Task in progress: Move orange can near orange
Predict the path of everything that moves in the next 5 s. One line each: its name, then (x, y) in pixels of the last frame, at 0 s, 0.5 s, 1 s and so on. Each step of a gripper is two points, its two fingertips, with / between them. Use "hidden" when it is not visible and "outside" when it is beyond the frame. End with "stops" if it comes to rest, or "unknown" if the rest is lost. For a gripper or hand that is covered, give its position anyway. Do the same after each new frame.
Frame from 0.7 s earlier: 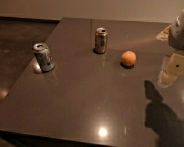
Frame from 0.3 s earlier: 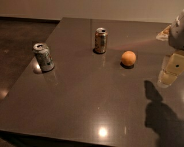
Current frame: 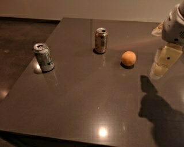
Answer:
orange soda can: (101, 40) (101, 40) (101, 40) (101, 40) (101, 40) (101, 40) (101, 40) (104, 40) (111, 39) (115, 42) (115, 45)
robot gripper: (154, 77)/(152, 33) (136, 62)/(142, 35) (122, 53)/(130, 34) (110, 48)/(119, 32) (97, 42)/(107, 29) (94, 43)/(104, 31) (95, 42)/(103, 32) (98, 40)/(105, 33) (106, 39)/(113, 32) (109, 42)/(116, 35) (110, 45)/(117, 38)

